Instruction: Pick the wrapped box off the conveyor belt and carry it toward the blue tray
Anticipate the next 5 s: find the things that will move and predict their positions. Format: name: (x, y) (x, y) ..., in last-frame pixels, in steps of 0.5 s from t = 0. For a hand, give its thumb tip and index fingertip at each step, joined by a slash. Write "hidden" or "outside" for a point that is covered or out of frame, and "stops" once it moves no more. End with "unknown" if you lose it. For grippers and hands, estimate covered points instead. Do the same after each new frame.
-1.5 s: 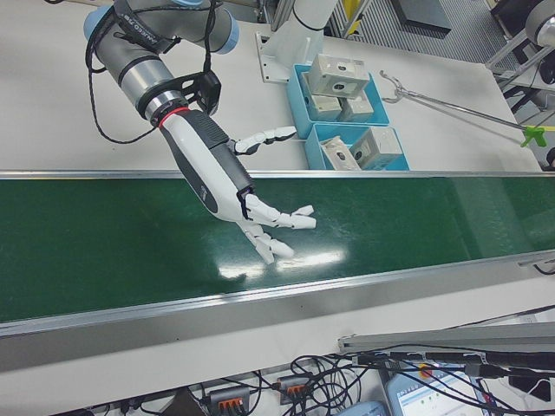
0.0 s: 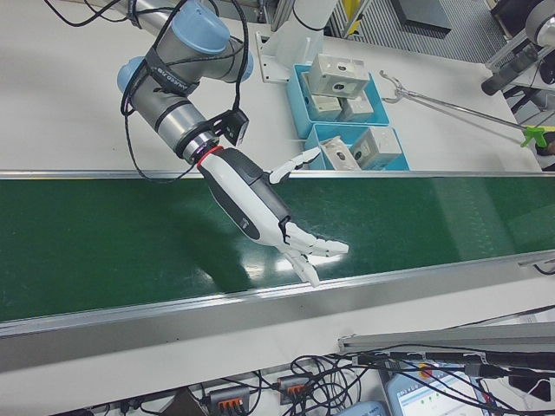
white plastic-wrapped box: hidden hidden hidden (552, 212) (549, 212) (546, 211) (544, 211) (542, 210) (539, 209) (535, 208) (532, 208)
white five-fingered robot hand: (319, 151)/(349, 249) (313, 150)/(342, 246) (308, 148)/(335, 242) (302, 147)/(328, 239) (301, 147)/(328, 240) (301, 146)/(328, 241) (300, 145)/(327, 241) (300, 144)/(326, 240) (298, 145)/(324, 241) (297, 147)/(322, 241) (299, 150)/(323, 239)

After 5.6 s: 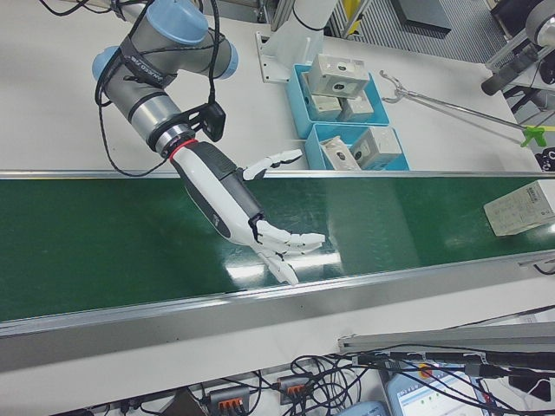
white plastic-wrapped box: (527, 207) (521, 208) (515, 208) (510, 208) (501, 208) (493, 209) (484, 209) (476, 210) (468, 210) (460, 211) (450, 211)
white five-fingered robot hand: (302, 153)/(325, 237) (310, 161)/(331, 236) (317, 159)/(336, 237) (321, 140)/(338, 241) (324, 148)/(343, 239) (327, 156)/(347, 237) (325, 163)/(346, 235) (302, 168)/(321, 233) (299, 167)/(318, 234) (297, 167)/(316, 235) (306, 165)/(327, 232)

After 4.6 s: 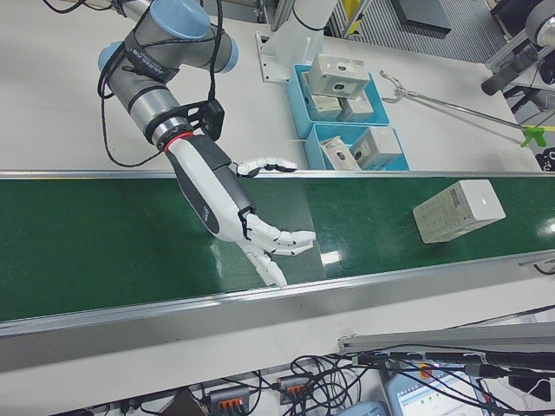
white plastic-wrapped box: (459, 211) (448, 211) (436, 212) (426, 212) (416, 213) (405, 213) (393, 214) (381, 214) (370, 215) (362, 213) (354, 211)
white five-fingered robot hand: (297, 166)/(316, 235) (309, 165)/(329, 232) (313, 170)/(331, 235) (319, 175)/(337, 243) (329, 172)/(349, 248) (325, 172)/(343, 250) (321, 172)/(336, 252) (320, 173)/(337, 252) (322, 175)/(343, 251) (326, 177)/(349, 247) (329, 179)/(356, 244)

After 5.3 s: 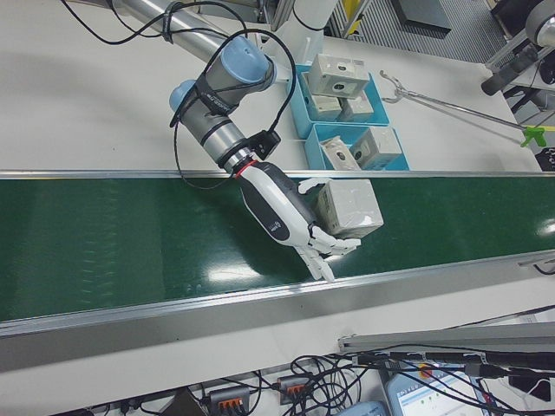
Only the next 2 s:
white plastic-wrapped box: (349, 210) (362, 172) (376, 135) (390, 97) (384, 94)
white five-fingered robot hand: (331, 180)/(360, 242) (349, 144)/(373, 204) (368, 108)/(386, 167) (386, 72)/(399, 129) (372, 76)/(393, 120)

